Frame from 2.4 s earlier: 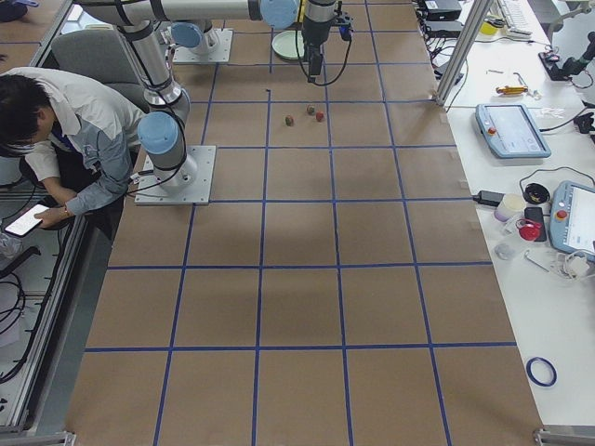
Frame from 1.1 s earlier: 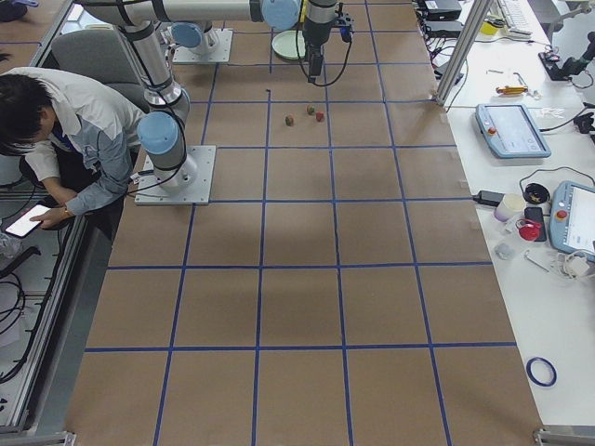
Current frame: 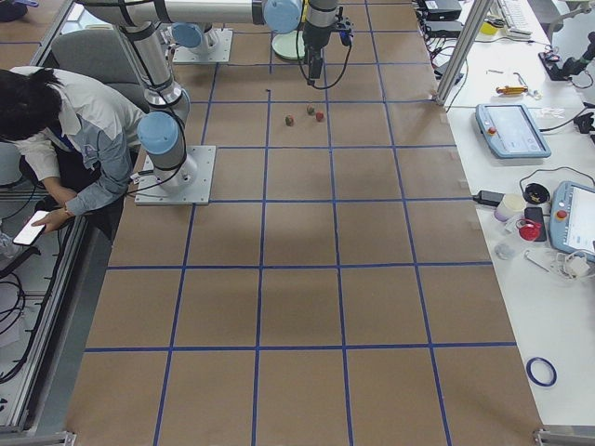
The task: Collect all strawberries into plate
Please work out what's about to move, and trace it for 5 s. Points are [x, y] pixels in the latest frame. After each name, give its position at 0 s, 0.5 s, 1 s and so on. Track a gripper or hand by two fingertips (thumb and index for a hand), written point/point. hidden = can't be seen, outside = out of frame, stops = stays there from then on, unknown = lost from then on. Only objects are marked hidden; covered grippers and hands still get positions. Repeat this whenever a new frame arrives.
dark strawberry: [289, 121] [289, 121] [289, 121] [289, 121] [289, 121] [289, 121] [289, 121] [289, 121] [289, 121] [294, 117] [302, 112]
smartphone with lit screen: [32, 228] [59, 241] [76, 240] [87, 231] [95, 222] [88, 223] [83, 224] stops
human hand on the right: [32, 224]/[41, 233] [55, 234]/[64, 239] [70, 233]/[78, 236] [80, 224]/[88, 228] [88, 217]/[95, 220] [81, 218]/[88, 221] [76, 219]/[84, 222] stops
robot's left gripper: outside/[314, 6] outside/[314, 6] outside/[315, 7] outside/[319, 9] outside/[320, 10] outside/[321, 12] [319, 3]/[320, 16] stops
robot's right gripper: [307, 65]/[310, 85] [307, 67]/[311, 87] [308, 72]/[312, 92] [308, 76]/[312, 95] [299, 88]/[305, 106] [287, 103]/[296, 119] [284, 107]/[293, 124] [284, 109]/[293, 126] [284, 114]/[292, 128] [287, 119]/[290, 125] [295, 117]/[299, 123]

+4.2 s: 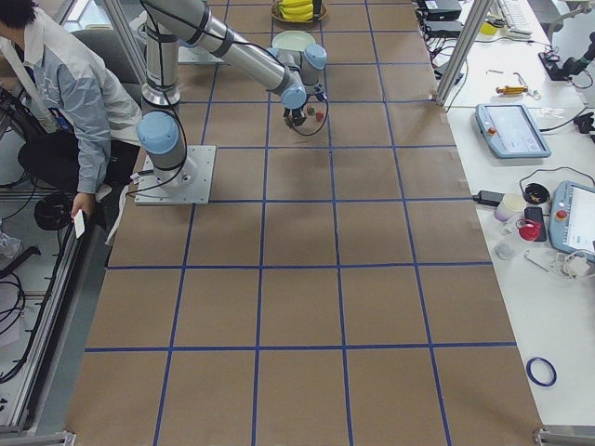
dark strawberry: [289, 121] [297, 116] [304, 111] [310, 96] [315, 81] [313, 84] [311, 87] stops
smartphone with lit screen: [79, 222] [80, 221] [81, 220] [82, 222] [83, 225] [77, 226] [71, 227] [64, 228] [51, 228] [39, 229] [26, 230]
human hand on the right: [73, 216]/[81, 220] [74, 216]/[83, 220] [76, 216]/[84, 219] [78, 218]/[86, 221] [79, 221]/[88, 224] [73, 222]/[82, 226] [67, 223]/[76, 227] [61, 224]/[70, 229] [49, 225]/[59, 231] [38, 225]/[48, 233] [27, 226]/[37, 235]
robot's right gripper: [285, 116]/[291, 127] [288, 119]/[292, 125] [301, 112]/[305, 117] [312, 86]/[316, 92] [313, 79]/[317, 85] [309, 81]/[313, 86] [308, 85]/[312, 90] [306, 85]/[310, 93] [305, 75]/[315, 89] [319, 91]/[330, 105] [323, 104]/[329, 119]

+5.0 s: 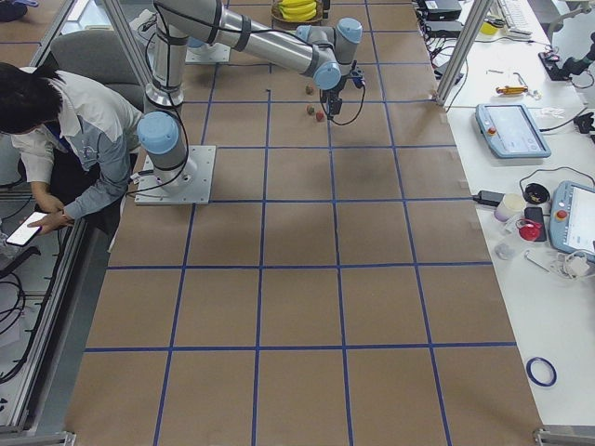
bright red strawberry: [320, 117] [320, 117] [320, 117] [320, 117] [320, 117] [320, 117] [322, 99] [321, 84] [312, 76] [306, 77] [303, 81]
robot's right gripper: [323, 104]/[329, 119] [327, 100]/[325, 117] [325, 104]/[320, 119] [322, 107]/[318, 122] [321, 110]/[317, 123] [320, 115]/[318, 121] [326, 99]/[325, 106] [320, 76]/[319, 83] [311, 71]/[311, 78] [305, 72]/[306, 78] [302, 71]/[303, 82]

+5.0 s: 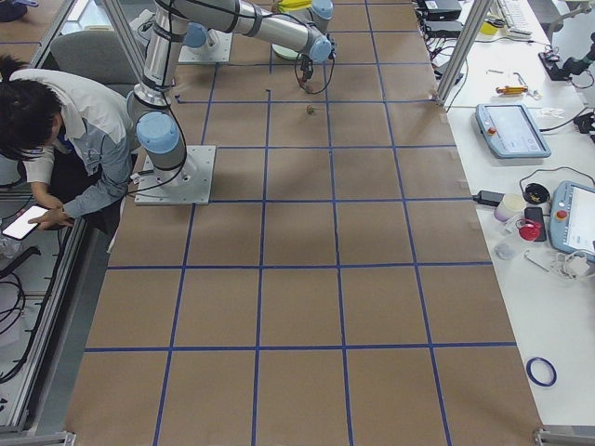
dark strawberry: [311, 110] [311, 110] [311, 110] [311, 110] [311, 110] [311, 110] [311, 110] [311, 110] [316, 105] [321, 93] [322, 80]
robot's right gripper: [302, 71]/[303, 82] [301, 64]/[303, 80] [309, 69]/[312, 85] [313, 90]/[319, 105] [310, 98]/[319, 113] [305, 98]/[313, 114] [304, 101]/[312, 115] [307, 106]/[310, 112] [314, 102]/[317, 108] [322, 89]/[325, 94] [323, 73]/[326, 78]

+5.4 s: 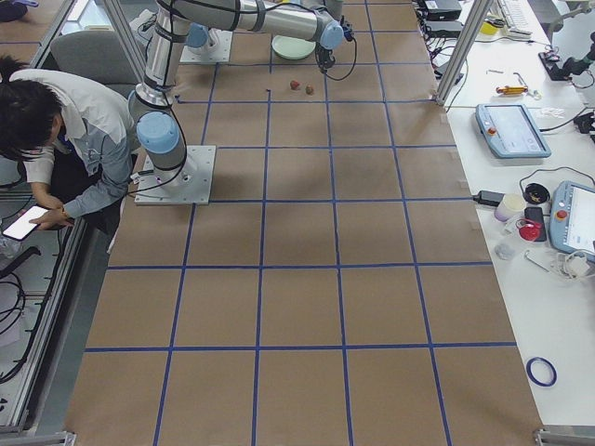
dark strawberry: [324, 70] [319, 76] [314, 83] [317, 82] [320, 82] [323, 82] [323, 82] [323, 82] hidden hidden hidden
human hand on the left: [63, 204]/[59, 211] [63, 204]/[59, 211] [63, 204]/[59, 211] [63, 204]/[59, 211] [63, 204]/[59, 211] [63, 204]/[59, 211] [63, 204]/[59, 211] [66, 194]/[66, 201] [65, 177]/[68, 184] [57, 159]/[61, 167] [54, 153]/[60, 160]
robot's left gripper: [321, 7]/[323, 18] [322, 8]/[323, 18] [322, 8]/[324, 19] [322, 8]/[323, 19] [321, 10]/[323, 21] [319, 20]/[323, 31] [323, 40]/[331, 51] [327, 62]/[339, 70] [325, 75]/[337, 83] [320, 75]/[331, 85] [319, 77]/[328, 85]
robot's right gripper: [321, 68]/[323, 73] [316, 71]/[319, 76] [309, 70]/[314, 80] [306, 61]/[314, 76] [312, 61]/[319, 76] [317, 66]/[324, 82] [319, 74]/[326, 90] [319, 78]/[326, 94] [317, 81]/[325, 98] [316, 85]/[323, 101] [316, 86]/[323, 102]

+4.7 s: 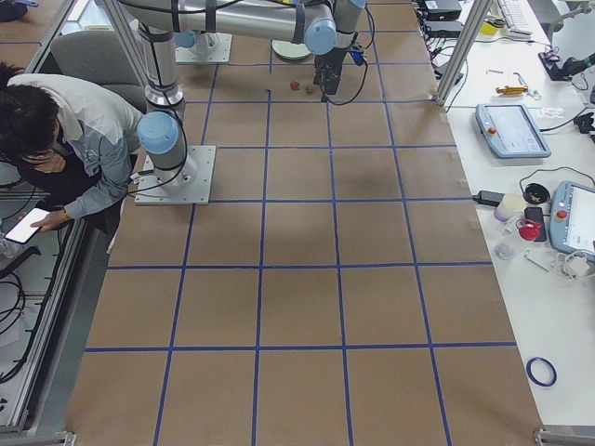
smartphone with lit screen: [27, 226] [27, 225] [26, 224] [26, 224] [26, 224] [26, 224] [26, 224] [26, 224] [26, 224] [39, 227] [53, 230]
human hand on the left: [53, 151]/[59, 159] [55, 154]/[60, 161] [57, 157]/[62, 164] [56, 156]/[62, 164] [53, 153]/[59, 161] [50, 151]/[56, 158] [50, 151]/[56, 158] [50, 151]/[56, 158] [50, 151]/[56, 158] [50, 144]/[53, 152] [49, 138]/[50, 147]
human hand on the right: [31, 226]/[39, 232] [30, 224]/[39, 232] [30, 222]/[38, 232] [30, 221]/[38, 231] [30, 220]/[38, 231] [31, 219]/[38, 231] [30, 221]/[38, 231] [30, 222]/[38, 231] [30, 223]/[38, 231] [41, 226]/[50, 233] [52, 228]/[63, 234]
robot's left gripper: [318, 75]/[330, 85] [320, 79]/[326, 84] [318, 62]/[321, 67] [307, 36]/[307, 42] [302, 29]/[301, 35] [304, 29]/[302, 37] [313, 28]/[312, 42] [313, 46]/[316, 59] [313, 66]/[320, 78] [311, 79]/[321, 89] [308, 87]/[317, 96]

